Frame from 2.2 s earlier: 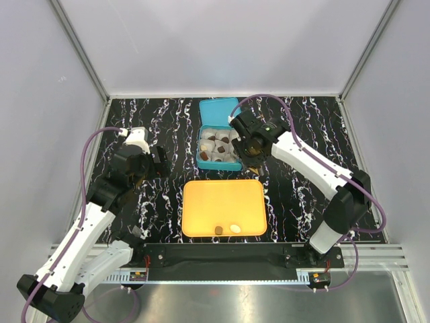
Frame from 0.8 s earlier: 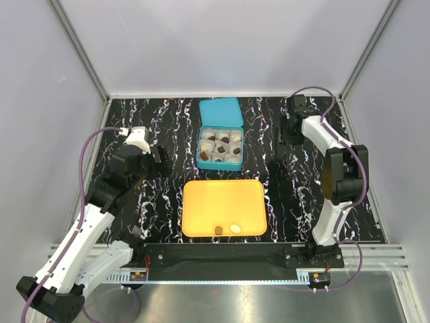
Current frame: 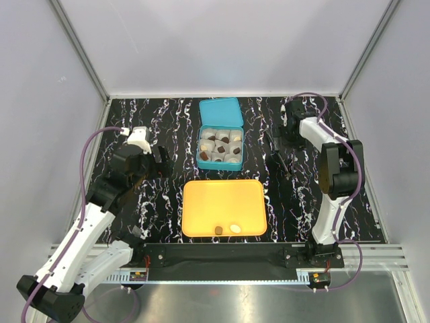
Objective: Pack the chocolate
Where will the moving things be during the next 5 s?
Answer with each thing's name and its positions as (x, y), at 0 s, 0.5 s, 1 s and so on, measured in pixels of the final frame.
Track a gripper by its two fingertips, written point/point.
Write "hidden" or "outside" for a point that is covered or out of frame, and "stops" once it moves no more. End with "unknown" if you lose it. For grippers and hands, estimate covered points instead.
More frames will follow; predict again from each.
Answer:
teal box lid: (221, 112) (221, 112) (221, 112) (221, 112) (221, 112) (221, 112) (221, 112) (215, 115) (197, 118) (183, 125) (179, 115)
robot's left gripper: (149, 163)/(172, 162) (150, 163)/(174, 162) (162, 119)/(186, 116) (181, 101)/(200, 100) (189, 113)/(205, 112) (188, 111)/(202, 111) (189, 117)/(202, 116) (184, 121)/(196, 120) (166, 125)/(175, 123) (161, 135)/(161, 135) (156, 123)/(156, 123)
robot's right gripper: (279, 152)/(297, 150) (280, 133)/(301, 135) (265, 133)/(285, 137) (262, 139)/(280, 142) (260, 141)/(278, 143) (257, 144)/(275, 146) (255, 142)/(274, 144) (255, 141)/(274, 143) (255, 142)/(274, 143) (257, 145)/(276, 146) (230, 140)/(247, 130)

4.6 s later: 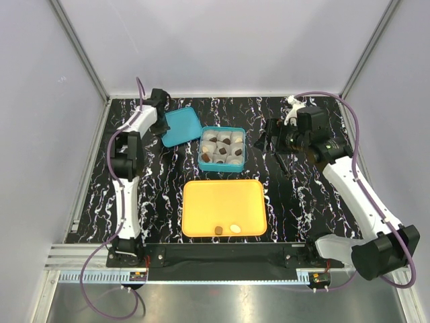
teal box lid: (181, 127) (179, 111) (187, 109) (187, 115) (188, 121) (188, 124) (188, 125) (190, 127) (209, 114) (221, 111) (219, 128)
robot's left gripper: (160, 136)/(160, 136) (154, 120)/(154, 120) (162, 117)/(162, 117) (166, 131)/(166, 131) (165, 133)/(165, 133) (163, 131)/(163, 131) (162, 130)/(162, 130) (162, 114)/(174, 108) (145, 97)/(163, 87) (171, 116)/(184, 111) (187, 128)/(197, 124)
robot's right gripper: (255, 145)/(274, 145) (225, 137)/(240, 125) (197, 150)/(203, 130) (201, 139)/(202, 126) (197, 152)/(195, 138) (193, 153)/(192, 137) (196, 139)/(195, 131) (199, 138)/(199, 137) (226, 110)/(227, 110) (223, 118)/(223, 118) (224, 134)/(224, 134)

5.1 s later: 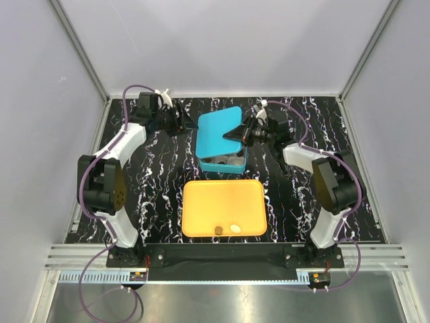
teal box lid: (219, 133) (220, 136) (221, 141) (222, 141) (223, 142) (224, 145) stops
robot's left gripper: (188, 131)/(197, 127) (193, 134)/(201, 131) (197, 139)/(202, 137) (200, 141)/(204, 139) (200, 142)/(204, 140) (201, 142)/(205, 141) (202, 142)/(206, 140) (201, 140)/(207, 139) (201, 133)/(207, 131) (203, 142)/(208, 139) (207, 132)/(212, 130)
robot's right gripper: (224, 136)/(225, 137) (226, 139)/(226, 140) (227, 144)/(227, 144) (229, 143)/(229, 145) (232, 143)/(233, 145) (243, 142)/(245, 146) (251, 144)/(255, 148) (252, 147)/(255, 149) (240, 130)/(240, 130) (236, 142)/(236, 142) (231, 141)/(232, 142)

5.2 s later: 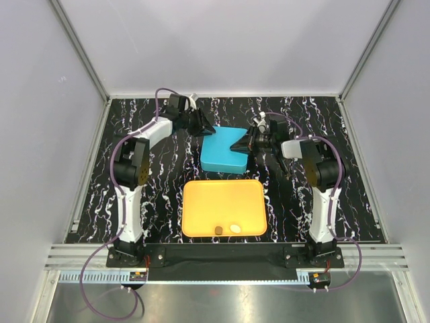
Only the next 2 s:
robot's left gripper: (210, 134)/(214, 132) (194, 119)/(207, 116) (171, 139)/(190, 142) (163, 144)/(183, 148) (163, 145)/(183, 148)
robot's right gripper: (231, 149)/(231, 149) (242, 126)/(256, 131) (282, 144)/(304, 149) (287, 152)/(309, 157) (288, 153)/(310, 158)

